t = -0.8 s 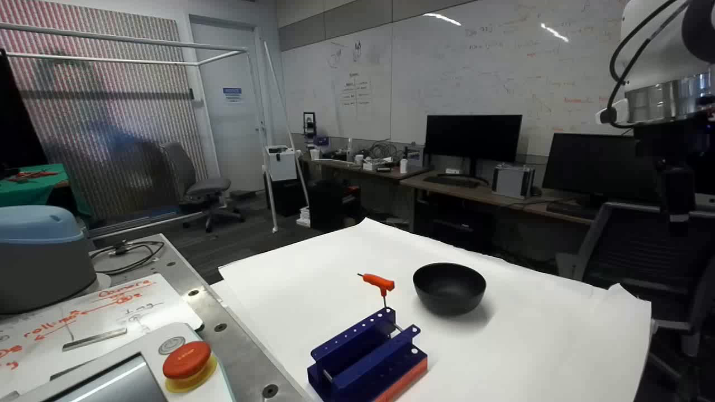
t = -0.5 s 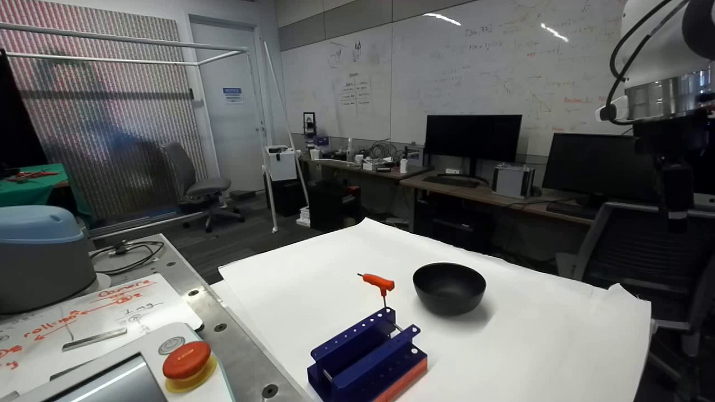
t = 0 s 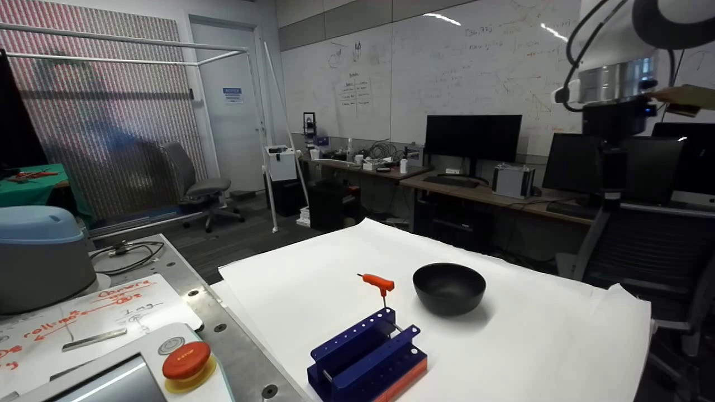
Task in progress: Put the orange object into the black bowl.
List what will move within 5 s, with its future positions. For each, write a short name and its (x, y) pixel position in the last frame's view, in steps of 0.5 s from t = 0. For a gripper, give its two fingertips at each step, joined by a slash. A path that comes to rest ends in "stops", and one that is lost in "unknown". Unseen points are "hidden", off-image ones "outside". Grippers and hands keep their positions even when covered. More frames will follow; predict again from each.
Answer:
orange T-handle hex key: (381, 288) (381, 288) (381, 288) (381, 288) (381, 288) (381, 288) (390, 260) (401, 225) (421, 242) (442, 262) (419, 277)
gripper: (608, 195)/(613, 213) (502, 193)/(504, 211) (438, 230)/(434, 253) (402, 248)/(390, 271) (391, 268)/(377, 289) (389, 282)/(383, 290) (383, 264)/(378, 268) (404, 215)/(400, 220) (442, 229)/(438, 234) (444, 257)/(441, 262) (444, 257)/(436, 268)

